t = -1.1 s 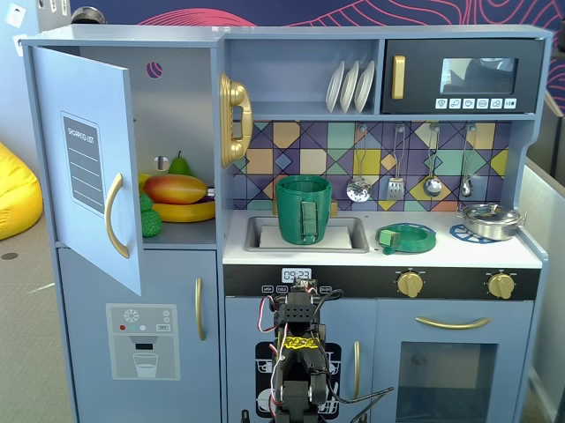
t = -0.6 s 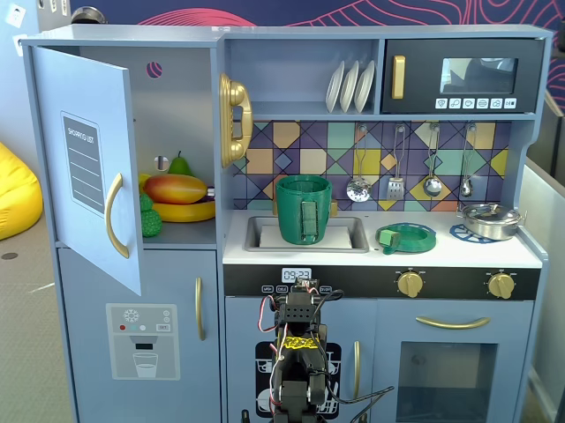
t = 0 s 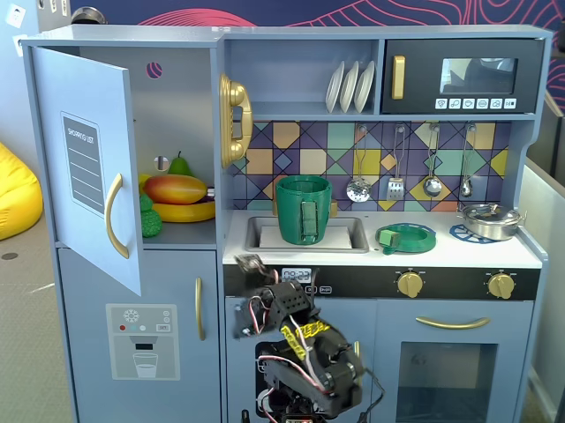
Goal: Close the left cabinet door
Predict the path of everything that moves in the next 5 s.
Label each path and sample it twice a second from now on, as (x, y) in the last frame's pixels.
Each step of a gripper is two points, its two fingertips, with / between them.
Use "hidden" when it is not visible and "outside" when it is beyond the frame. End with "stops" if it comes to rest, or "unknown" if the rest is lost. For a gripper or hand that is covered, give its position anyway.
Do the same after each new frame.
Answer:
blue cabinet door with shopping list: (88, 161) (88, 161) (88, 161) (93, 160) (99, 159) (105, 158) (115, 153) (126, 147) stops
gripper: (256, 347)/(256, 347) (174, 286)/(174, 286) (141, 266)/(141, 266) (106, 254)/(106, 254) (72, 252)/(72, 252) (92, 233)/(92, 233) (148, 215)/(148, 215) (174, 204)/(174, 204) (180, 233)/(180, 233) (258, 294)/(258, 294) (309, 368)/(309, 368)

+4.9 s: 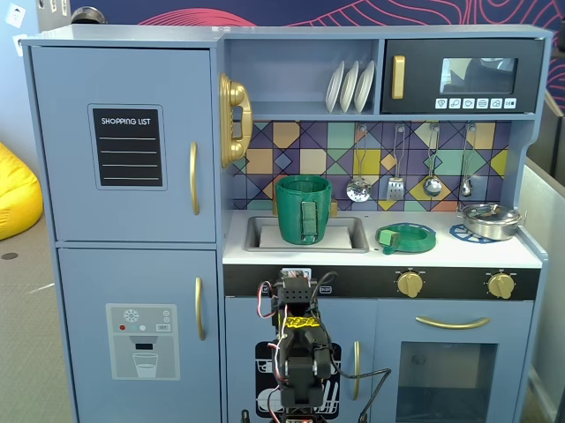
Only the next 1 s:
gripper: (304, 359)/(304, 359) (314, 387)/(314, 387) (311, 387)/(310, 386)

